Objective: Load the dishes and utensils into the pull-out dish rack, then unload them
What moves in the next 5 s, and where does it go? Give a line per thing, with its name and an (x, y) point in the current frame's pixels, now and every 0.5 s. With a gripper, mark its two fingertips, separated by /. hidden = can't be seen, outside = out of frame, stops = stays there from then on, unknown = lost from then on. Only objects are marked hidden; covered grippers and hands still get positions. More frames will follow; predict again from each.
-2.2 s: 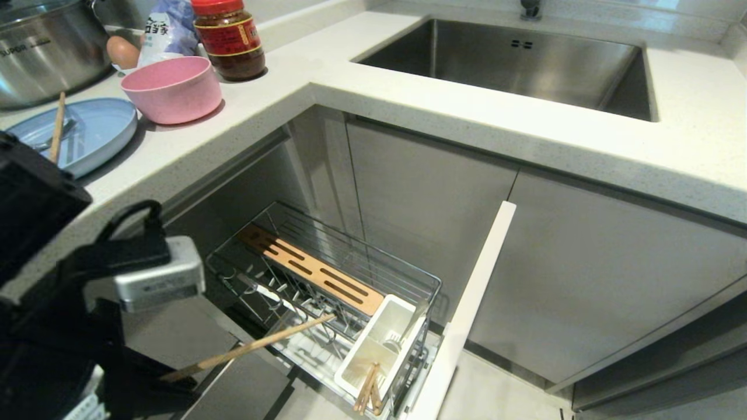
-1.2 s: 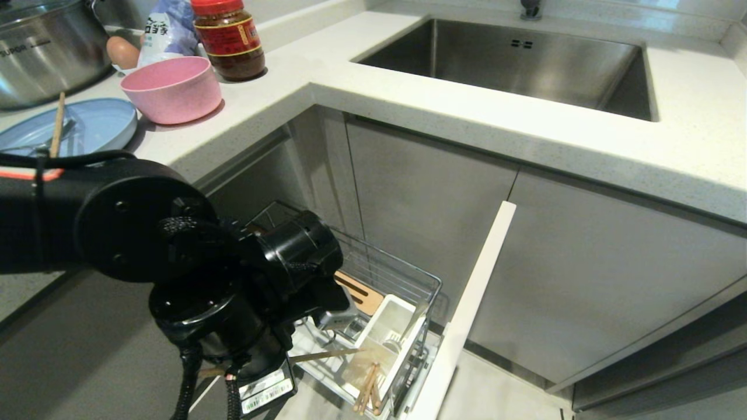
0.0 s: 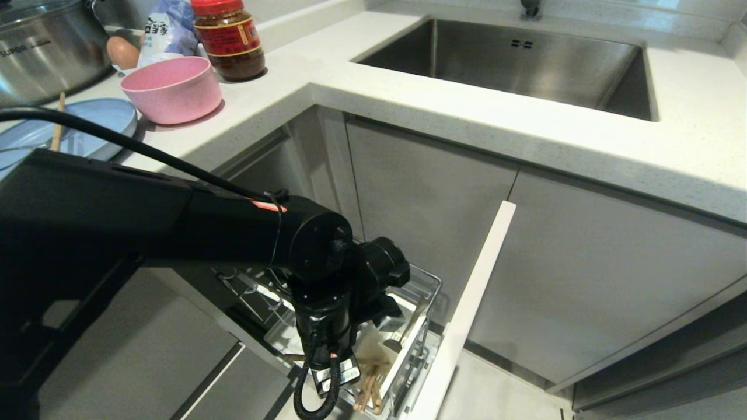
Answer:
wooden chopstick: (336, 359) (342, 361) (348, 364) stops
robot's left gripper: (325, 368)/(327, 373) (329, 362)/(334, 378) (321, 345)/(336, 392) (302, 321)/(324, 382) (256, 271)/(278, 298) (200, 112)/(202, 112) outside outside outside/(6, 117) (9, 140)/(89, 117) (30, 153)/(120, 127)

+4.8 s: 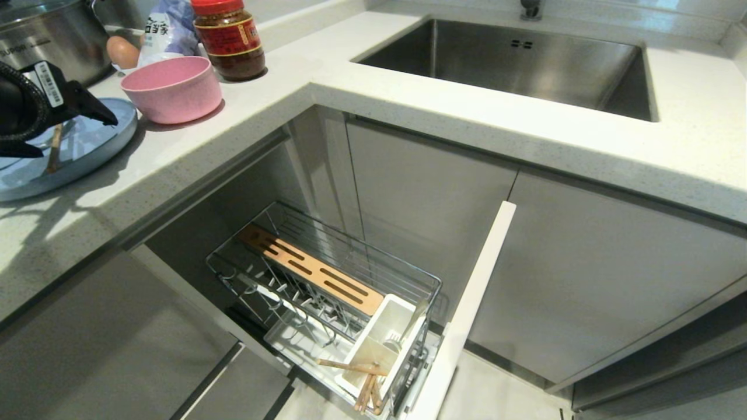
wooden chopstick: (57, 132) (58, 132) (60, 132) (62, 128) (43, 96) (3, 34) (85, 92) (205, 209) (272, 296) (289, 347) (296, 377)
robot's left gripper: (27, 149)/(113, 123) (32, 159)/(125, 133) (51, 159)/(117, 140) (82, 151)/(87, 150) (53, 135)/(59, 133) outside (98, 105)/(102, 102) (245, 268)/(249, 269) (247, 346)/(251, 350) (228, 380)/(230, 385) (223, 410)/(224, 415)

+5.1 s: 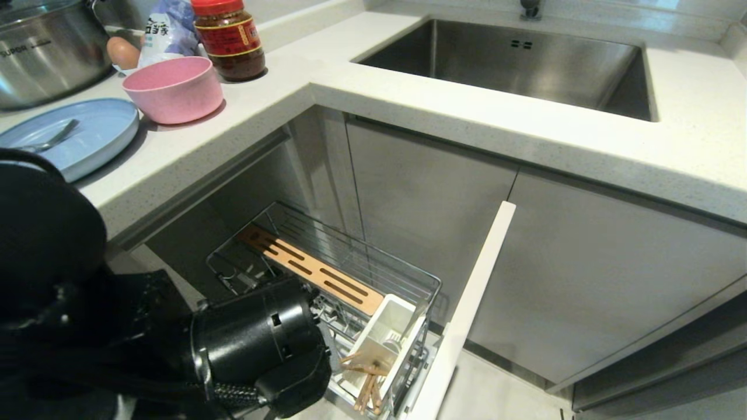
wooden chopstick: (299, 385) (309, 394) hidden (324, 386) (337, 378) (348, 370) (350, 365) (354, 359) stops
robot's left gripper: (229, 411)/(230, 416) (252, 414)/(252, 419) (278, 405)/(279, 410) (296, 391)/(297, 396) (311, 388)/(312, 393) (320, 386)/(321, 390) (315, 368)/(326, 408) (307, 351)/(328, 415) (276, 318)/(284, 329) (221, 191)/(222, 191) outside

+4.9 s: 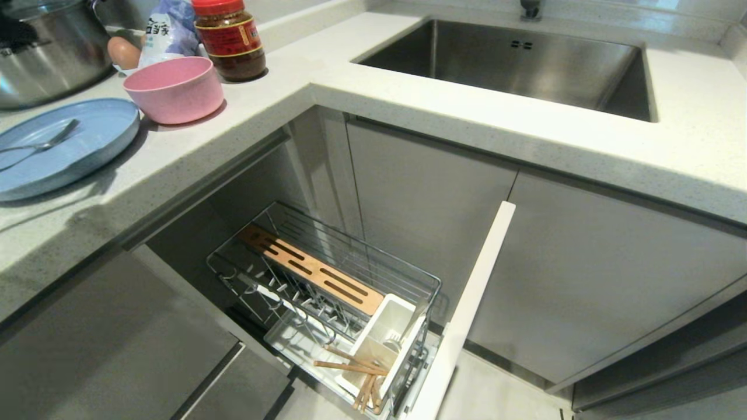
robot's left gripper: (12, 25)/(15, 25) outside outside outside outside outside outside/(3, 154) outside/(25, 157) outside/(39, 162) outside/(35, 161) outside/(45, 165)

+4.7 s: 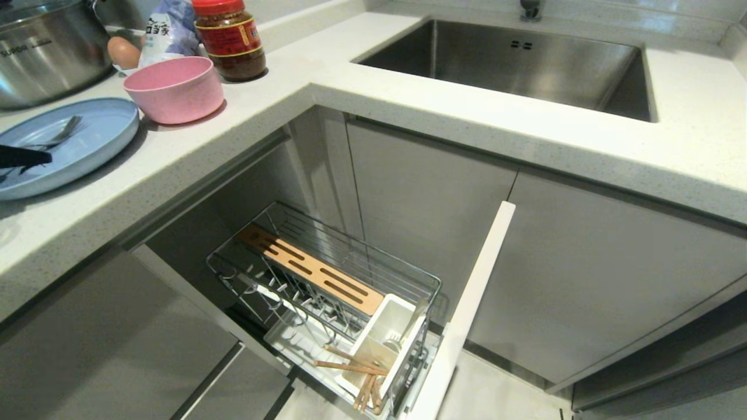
metal fork: (33, 144) (33, 144) (39, 145) (36, 141) (39, 89) (114, 112) (228, 210) (299, 273) (338, 302) (352, 314) (360, 322)
robot's left gripper: outside/(39, 163) outside/(43, 165) (8, 164)/(17, 164) (5, 157)/(8, 157) outside (158, 94)/(159, 91) (278, 211)/(281, 210) (326, 277)/(330, 277) (360, 304)/(363, 304) (373, 323)/(376, 324) (379, 333)/(382, 334)

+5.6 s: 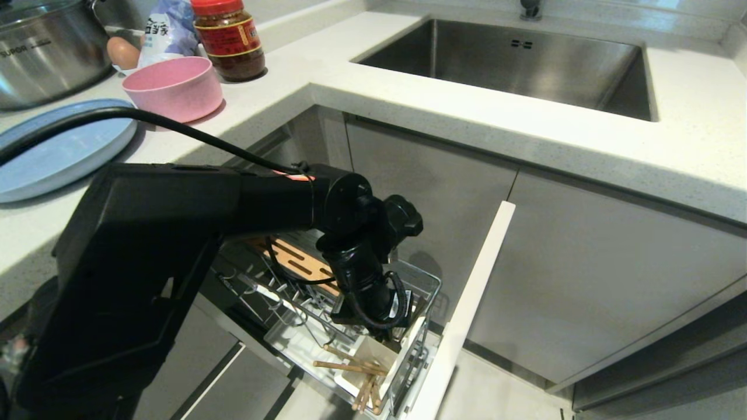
robot's left gripper: (384, 341)/(387, 341) (382, 342)/(390, 342) (366, 338)/(407, 341) (356, 320)/(411, 322) (341, 279)/(374, 277) (284, 190)/(285, 190) (156, 74)/(157, 73) (118, 24)/(119, 23) (152, 47)/(189, 34) (176, 70)/(231, 53) (189, 85)/(250, 70)

